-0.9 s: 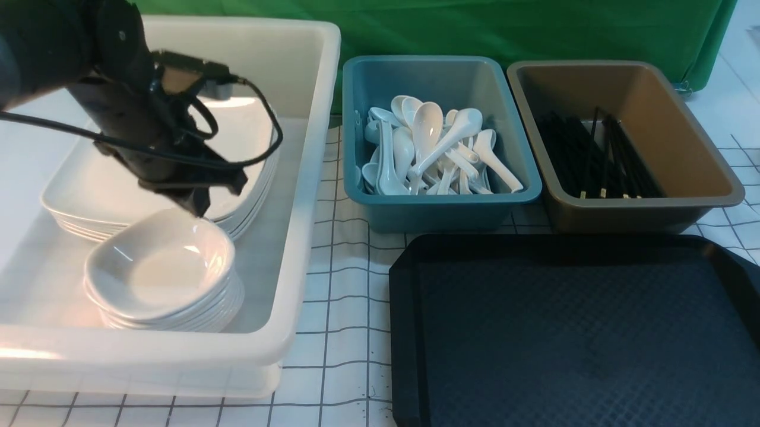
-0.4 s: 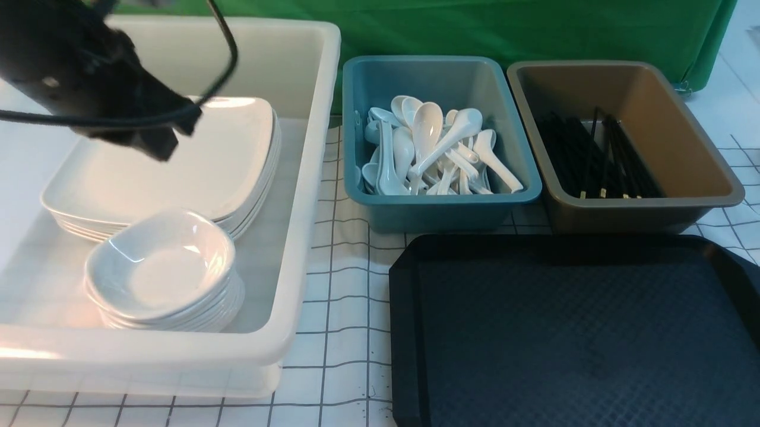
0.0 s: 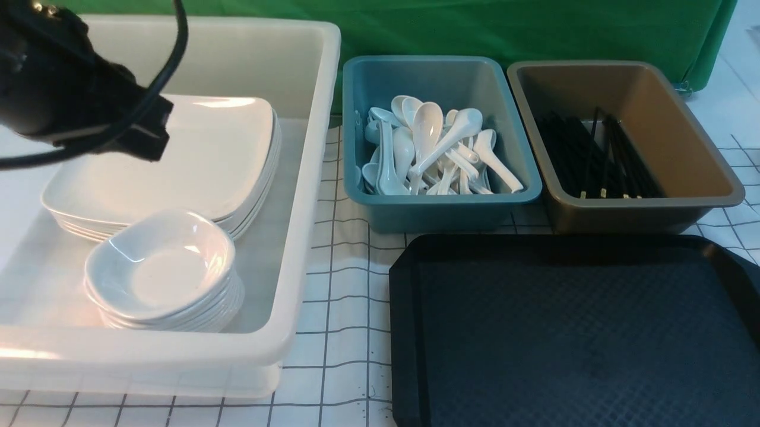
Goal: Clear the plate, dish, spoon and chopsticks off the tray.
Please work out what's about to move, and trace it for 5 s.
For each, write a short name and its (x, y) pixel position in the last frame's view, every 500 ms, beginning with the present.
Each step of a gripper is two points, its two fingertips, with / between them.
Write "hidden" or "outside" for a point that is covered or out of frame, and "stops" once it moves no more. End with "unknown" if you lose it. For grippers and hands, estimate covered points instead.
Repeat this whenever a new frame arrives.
robot's left gripper: (153, 140)/(153, 140) (161, 126)/(161, 126) (158, 126)/(159, 126) (158, 132)/(158, 132) (172, 144)/(172, 144) (180, 175)/(180, 175) (158, 169)/(158, 169) (32, 179)/(33, 179) outside outside outside

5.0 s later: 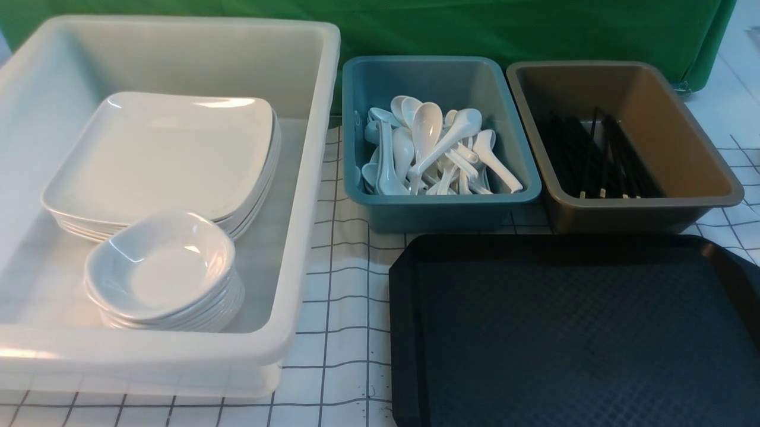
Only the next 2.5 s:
robot's left gripper: outside outside stops

